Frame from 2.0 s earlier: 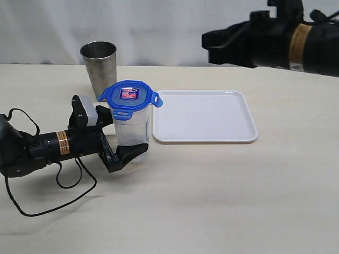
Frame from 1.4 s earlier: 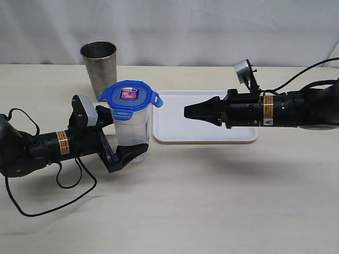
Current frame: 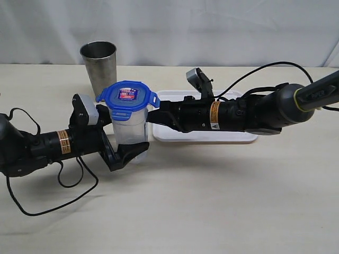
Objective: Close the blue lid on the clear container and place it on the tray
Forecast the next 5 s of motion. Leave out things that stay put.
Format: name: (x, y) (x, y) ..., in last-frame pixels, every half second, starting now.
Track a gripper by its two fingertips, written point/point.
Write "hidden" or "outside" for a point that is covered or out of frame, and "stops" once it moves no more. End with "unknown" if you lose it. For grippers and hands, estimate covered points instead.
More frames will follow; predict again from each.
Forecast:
clear container with blue lid: (129, 121) (129, 121) (129, 121) (129, 121) (128, 120) (128, 120) (131, 122) (132, 125) (134, 128) stops
robot's left gripper: (130, 114)/(149, 145) (134, 112)/(153, 144) (134, 113)/(153, 144) (133, 111)/(153, 142) (135, 114)/(150, 136) (137, 117)/(151, 139) (141, 120)/(153, 144) (141, 120)/(153, 145) (146, 125)/(154, 154) stops
robot's right gripper: (148, 116)/(149, 117) (148, 118)/(149, 118) (148, 119)/(149, 119) (148, 119)/(150, 120) (182, 98)/(183, 98) (205, 58)/(215, 58) outside (176, 11)/(191, 11) (146, 59)/(160, 51) (147, 98)/(159, 88) (139, 84)/(150, 74)

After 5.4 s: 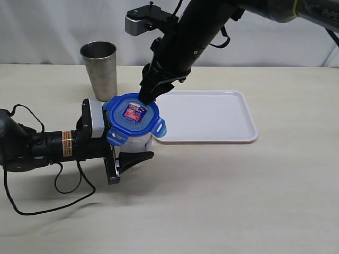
robot's left gripper: (146, 124)/(154, 154) (146, 124)/(154, 155) (147, 125)/(154, 155) (145, 125)/(153, 154) (143, 125)/(151, 154) (143, 124)/(152, 151) (143, 124)/(153, 151) (143, 124)/(153, 151) (143, 124)/(153, 151) (143, 123)/(153, 151) (141, 122)/(152, 148)
robot's right gripper: (142, 103)/(153, 92) (132, 111)/(143, 102) (132, 114)/(144, 106) (129, 118)/(141, 112) (123, 120)/(135, 117) (131, 106)/(147, 97) (129, 73)/(145, 61) (109, 94)/(119, 75) (129, 126)/(139, 107) (127, 132)/(136, 113) (127, 132)/(134, 111)

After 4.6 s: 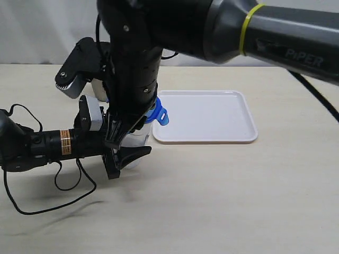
clear container with blue lid: (136, 125) (135, 123) (134, 121) (133, 120) (136, 126) (135, 126) (131, 123) (127, 120) (124, 117) (124, 115) (128, 119)
robot's left gripper: (143, 123)/(152, 150) (141, 122)/(151, 148) (139, 119)/(150, 144) (139, 119)/(150, 145) (143, 123)/(152, 150) (143, 123)/(152, 150) (142, 122)/(152, 149) (138, 118)/(149, 144) (133, 116)/(146, 139) (133, 114)/(145, 140) (139, 112)/(148, 143)
robot's right gripper: (128, 131)/(136, 110) (128, 135)/(134, 113) (126, 130)/(130, 111) (125, 131)/(131, 104) (111, 130)/(125, 102) (138, 118)/(157, 117) (141, 114)/(157, 119) (132, 109)/(147, 116) (124, 106)/(136, 113) (127, 103)/(137, 110) (144, 78)/(165, 76)

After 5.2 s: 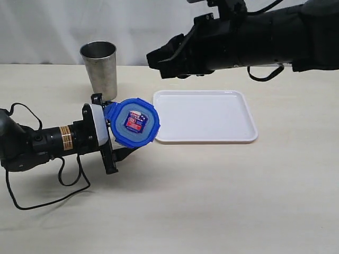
clear container with blue lid: (131, 123) (130, 122) (134, 122) (138, 122) (142, 122) (143, 121) (142, 118) (141, 117) (141, 117) (141, 116) (138, 115)
robot's left gripper: (139, 109)/(146, 141) (137, 104)/(144, 136) (137, 109)/(142, 142) (139, 106)/(145, 139) (142, 106)/(147, 140) (142, 106)/(148, 140) (140, 103)/(147, 137) (140, 103)/(147, 136) (140, 102)/(147, 135) (139, 102)/(147, 135) (138, 105)/(145, 137)
robot's right gripper: (143, 63)/(157, 56) (147, 125)/(148, 123) (154, 122)/(155, 120) (167, 104)/(170, 101) (134, 112)/(121, 84) (133, 49)/(159, 47) (115, 99)/(133, 107) (141, 82)/(157, 84) (122, 98)/(142, 96) (125, 92)/(147, 91) (126, 106)/(147, 104)

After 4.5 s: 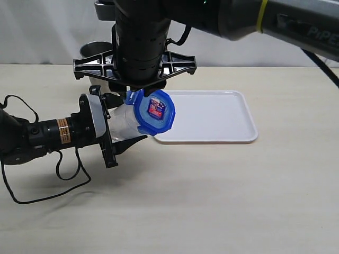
clear container with blue lid: (141, 116) (138, 115) (133, 115) (138, 117) (140, 122) (146, 124) (149, 122) (149, 118) (149, 115) stops
robot's left gripper: (139, 102)/(147, 135) (138, 105)/(145, 137) (134, 101)/(144, 133) (136, 103)/(145, 135) (135, 110)/(142, 141) (137, 111)/(144, 144) (143, 104)/(153, 137) stops
robot's right gripper: (125, 92)/(147, 91) (126, 106)/(147, 104) (108, 96)/(129, 95) (126, 93)/(147, 90) (126, 103)/(145, 100) (134, 117)/(145, 114) (133, 63)/(146, 60) (143, 100)/(146, 100) (132, 74)/(140, 71) (145, 99)/(167, 93) (128, 93)/(148, 88)

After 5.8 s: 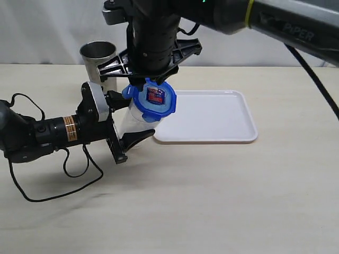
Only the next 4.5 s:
clear container with blue lid: (146, 112) (145, 109) (144, 106) (146, 106) (147, 107) (149, 107) (148, 107) (148, 111) (142, 118) (138, 122)
robot's left gripper: (142, 101)/(155, 130) (139, 98)/(151, 128) (136, 98)/(149, 126) (137, 98)/(149, 127) (140, 100)/(152, 130) (140, 99)/(152, 129) (140, 100)/(152, 129) (139, 102)/(151, 131) (139, 108)/(149, 137) (129, 118)/(134, 149)
robot's right gripper: (139, 84)/(159, 79) (118, 59)/(139, 53) (129, 89)/(147, 81) (131, 92)/(148, 84) (134, 104)/(138, 101) (120, 51)/(141, 45) (151, 81)/(167, 77) (145, 91)/(161, 87) (149, 95)/(164, 90) (161, 93)/(176, 90)

